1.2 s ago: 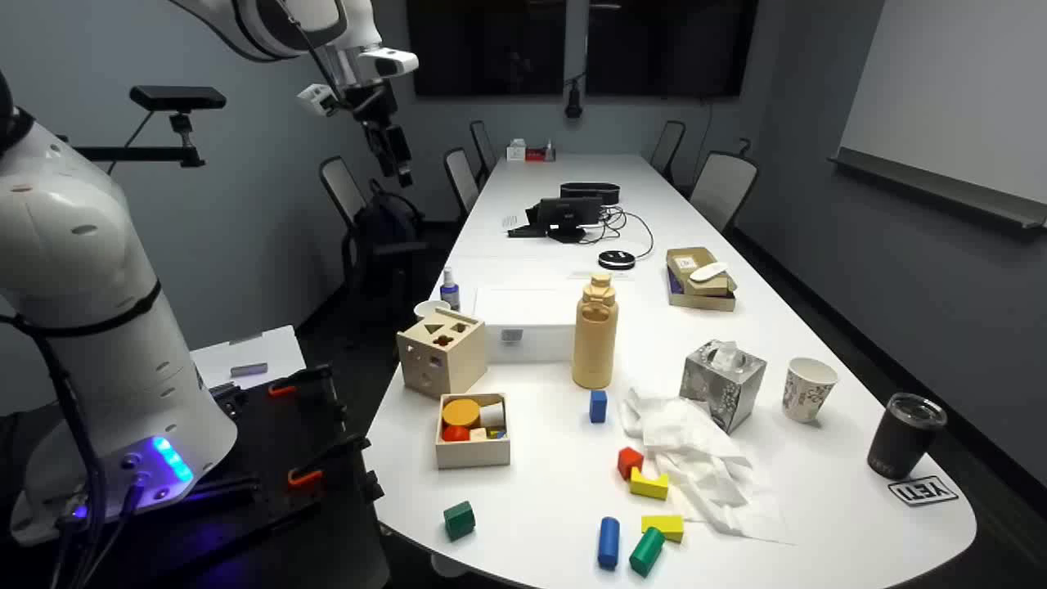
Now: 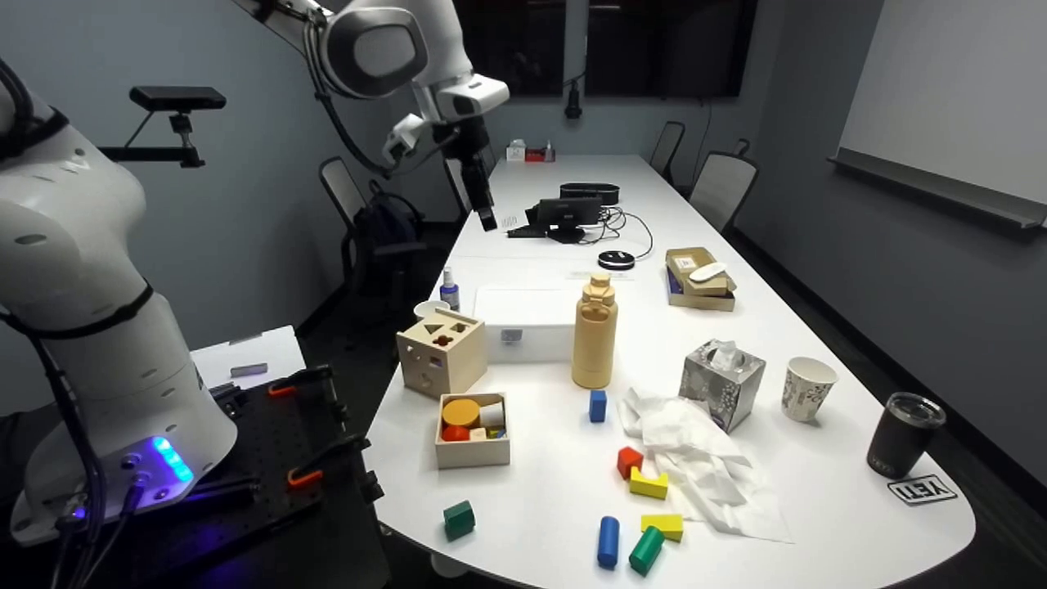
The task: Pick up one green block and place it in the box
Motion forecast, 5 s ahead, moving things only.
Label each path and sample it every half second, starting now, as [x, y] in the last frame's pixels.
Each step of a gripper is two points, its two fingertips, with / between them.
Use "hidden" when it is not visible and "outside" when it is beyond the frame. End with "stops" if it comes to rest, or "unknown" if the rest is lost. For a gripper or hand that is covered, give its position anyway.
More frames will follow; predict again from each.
gripper: [493, 227]/[490, 206] [559, 333]/[571, 301] [593, 401]/[604, 374] [606, 447]/[597, 425] [642, 457]/[621, 438] [630, 464]/[602, 444] [615, 497]/[572, 474] [629, 534]/[578, 510] [630, 528]/[579, 507] [628, 547]/[580, 527] [609, 543]/[589, 534]

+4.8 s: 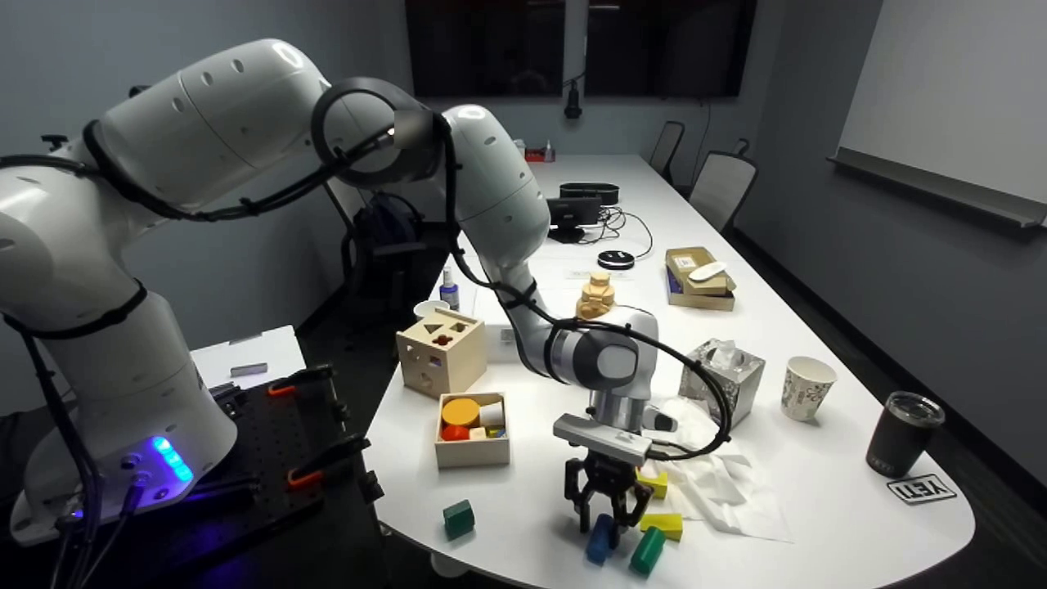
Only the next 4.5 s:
blue cylinder block: [600, 538] [596, 529] [561, 477] [503, 452] [477, 437] [479, 428] [487, 419] stops
gripper: [615, 546]/[585, 532] [609, 538]/[589, 529] [576, 481]/[557, 476] [515, 452]/[497, 447] [486, 440]/[468, 436] [490, 429]/[472, 426] [498, 422]/[481, 420] [495, 416]/[478, 413] [486, 410]/[469, 407] [495, 408]/[461, 401]

